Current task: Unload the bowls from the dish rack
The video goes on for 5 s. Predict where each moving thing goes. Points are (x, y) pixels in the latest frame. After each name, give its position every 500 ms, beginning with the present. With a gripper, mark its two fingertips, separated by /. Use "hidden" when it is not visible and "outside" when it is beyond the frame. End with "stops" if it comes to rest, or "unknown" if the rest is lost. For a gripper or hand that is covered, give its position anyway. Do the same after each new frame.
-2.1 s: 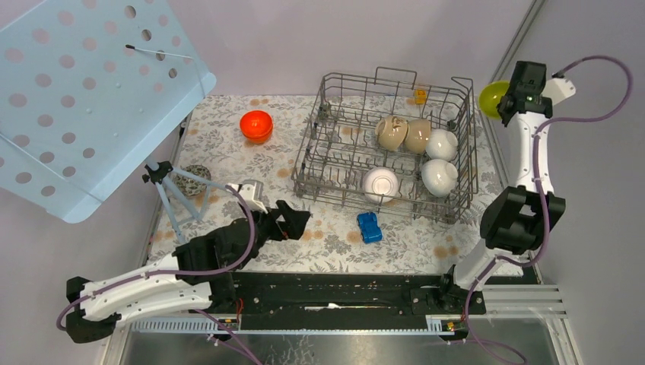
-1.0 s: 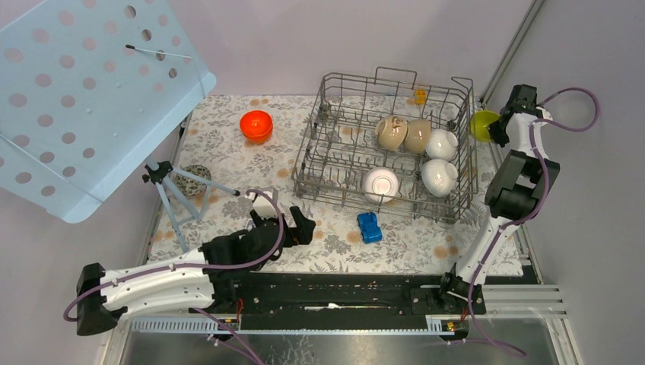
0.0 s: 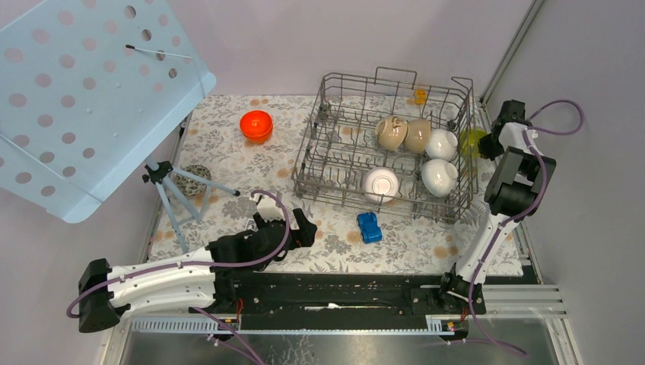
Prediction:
wire dish rack: (388, 147) (388, 147) (388, 147) (388, 147) (388, 147) (388, 147) (388, 147) (382, 149) (373, 153) (366, 155) (366, 155)
patterned tan bowl: (391, 133) (391, 133) (391, 133) (391, 133) (391, 133) (391, 133) (391, 133) (384, 135) (373, 138) (364, 140) (364, 140)
plain tan bowl: (417, 135) (417, 135) (417, 135) (417, 135) (417, 135) (417, 135) (417, 135) (410, 136) (398, 138) (389, 139) (389, 139)
ribbed white bowl: (380, 185) (380, 185) (380, 185) (380, 185) (380, 185) (380, 185) (380, 185) (376, 187) (370, 191) (366, 195) (366, 195)
smooth white bowl: (440, 144) (440, 144) (440, 144) (440, 144) (440, 144) (440, 144) (440, 144) (434, 144) (423, 144) (415, 143) (415, 143)
smooth white bowl: (439, 177) (439, 177) (439, 177) (439, 177) (439, 177) (439, 177) (439, 177) (434, 177) (426, 177) (420, 176) (420, 176)
robot's left gripper: (288, 228)/(315, 226) (289, 230)/(315, 227) (296, 235)/(321, 235) (298, 237)/(323, 241) (291, 209)/(320, 213) (279, 157)/(309, 154) (283, 153)/(304, 152) (294, 157)/(296, 157) (282, 170)/(284, 170) (279, 180)/(283, 178) (264, 184)/(289, 173)
robot's right gripper: (483, 155)/(484, 157) (479, 151)/(487, 163) (483, 137)/(499, 159) (477, 108)/(495, 132) (454, 71)/(475, 95) (413, 113)/(434, 129) (409, 149)/(432, 160) (414, 152)/(440, 163) (433, 148)/(461, 164) (424, 152)/(452, 165) (404, 155)/(429, 163)

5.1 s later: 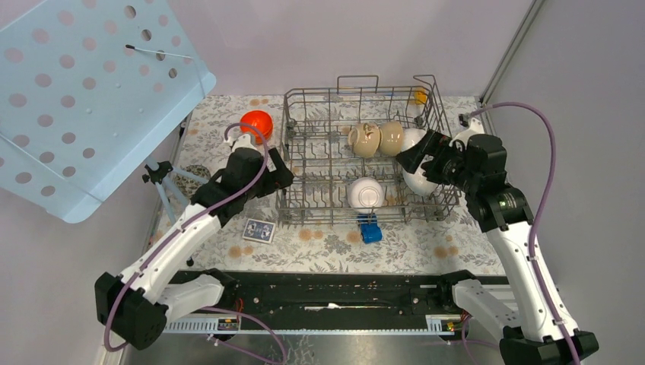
robot's left gripper: (266, 185)/(292, 175) (284, 188)/(310, 184) (283, 186)/(309, 184) (278, 186)/(304, 181) (263, 193)/(291, 186) (265, 198)/(292, 191) (266, 201)/(292, 195) stops
robot's right gripper: (397, 156)/(421, 164) (368, 153)/(393, 159) (357, 130)/(383, 138) (359, 131)/(383, 140) (358, 136)/(380, 146) (355, 138)/(374, 145) (356, 136)/(371, 143) (360, 132)/(371, 139) (362, 134)/(368, 138) stops

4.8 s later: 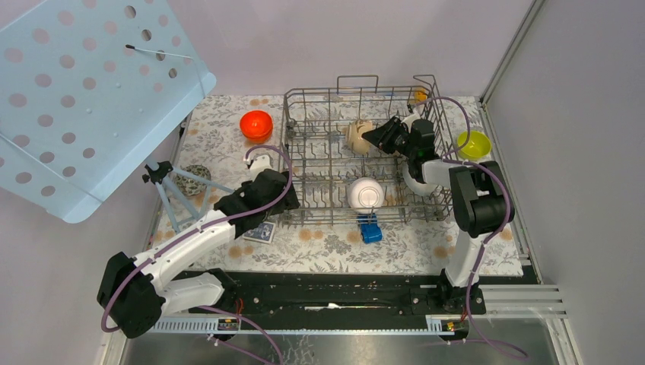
patterned tan bowl: (361, 137) (360, 136) (357, 133) (353, 128) (350, 127) (346, 128) (343, 133) (338, 163) (345, 184) (344, 187) (343, 189)
robot's left gripper: (269, 203)/(294, 197) (269, 203)/(294, 197) (269, 203)/(294, 196) (269, 203)/(294, 196) (269, 203)/(294, 196) (268, 199)/(295, 191) (265, 186)/(292, 178) (261, 179)/(289, 171) (268, 178)/(296, 171) (285, 170)/(313, 168) (301, 178)/(326, 182)
robot's right gripper: (362, 134)/(365, 136) (362, 132)/(365, 135) (358, 125)/(359, 126) (356, 117)/(357, 118) (353, 116)/(354, 117) (348, 117)/(348, 118) (337, 127)/(338, 127) (329, 167)/(331, 165) (335, 183)/(337, 181) (327, 204)/(328, 202) (326, 209)/(327, 207)

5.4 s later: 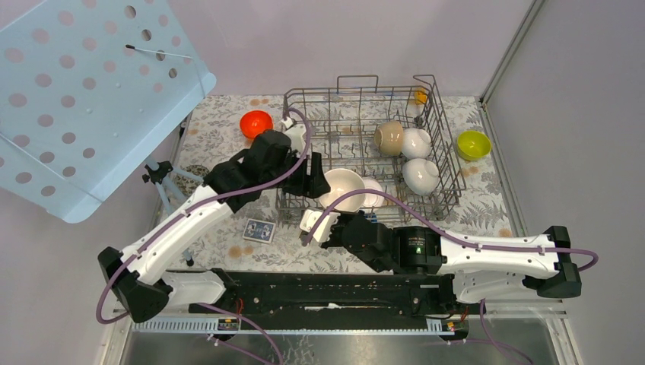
patterned tan bowl: (342, 191) (340, 192) (335, 191) (319, 188) (307, 187) (307, 188) (308, 191) (309, 191) (312, 190) stops
robot's left gripper: (312, 184)/(330, 188) (323, 187)/(327, 188) (323, 189)/(323, 189) (303, 183)/(303, 183) (288, 187)/(288, 187) (290, 189)/(290, 189) (290, 192)/(290, 192) (291, 191)/(291, 191) (283, 185)/(303, 182) (290, 184)/(302, 184) (293, 185)/(299, 186)
robot's right gripper: (326, 209)/(327, 207) (325, 211)/(326, 209) (318, 222)/(328, 199) (313, 204)/(344, 177) (322, 170)/(349, 163) (322, 178)/(334, 175) (325, 180)/(330, 179) (329, 183)/(329, 183) (332, 182)/(333, 182) stops

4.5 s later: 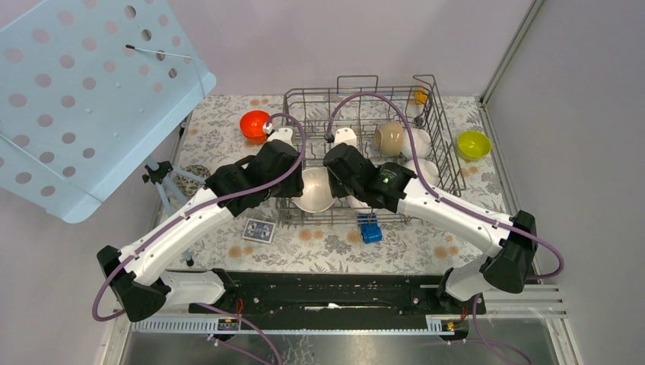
patterned tan bowl: (313, 190) (315, 190) (312, 187) (280, 163) (256, 143) (258, 139) (256, 136) (256, 135) (252, 138) (254, 151) (254, 157)
robot's left gripper: (290, 184)/(302, 184) (293, 186)/(299, 186) (297, 186)/(297, 186) (262, 165)/(262, 165) (233, 150)/(233, 150) (243, 152)/(243, 152) (241, 150)/(241, 150) (241, 146)/(241, 146) (239, 151)/(239, 151) (245, 166)/(245, 166) (243, 169)/(243, 169)
robot's right gripper: (333, 182)/(334, 182) (334, 182)/(335, 182) (332, 184)/(339, 182) (333, 183)/(364, 174) (344, 201)/(373, 193) (345, 201)/(374, 192) (345, 201)/(373, 193) (346, 206)/(374, 198) stops

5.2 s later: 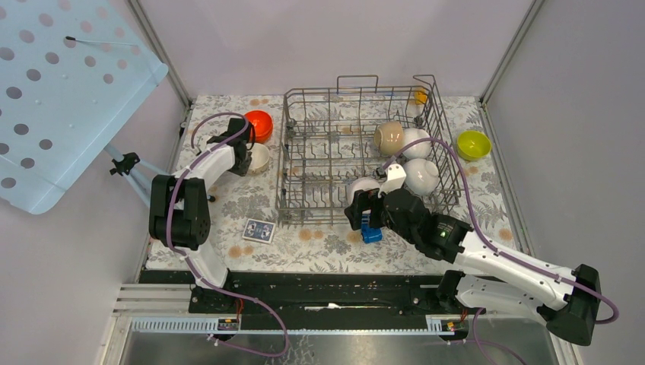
robot's left gripper: (241, 171)/(243, 168) (241, 172)/(246, 160) (243, 166)/(253, 139) (266, 162)/(282, 142) (265, 178)/(283, 163) (264, 180)/(280, 169) (267, 186)/(284, 175) (270, 187)/(286, 176) stops
robot's right gripper: (346, 210)/(373, 203) (347, 210)/(375, 203) (350, 211)/(378, 204) (353, 187)/(385, 178) (369, 137)/(400, 138) (384, 118)/(410, 124) (386, 122)/(409, 129) (383, 123)/(400, 130) (388, 124)/(395, 128) (386, 121)/(392, 126) (384, 124)/(385, 125)

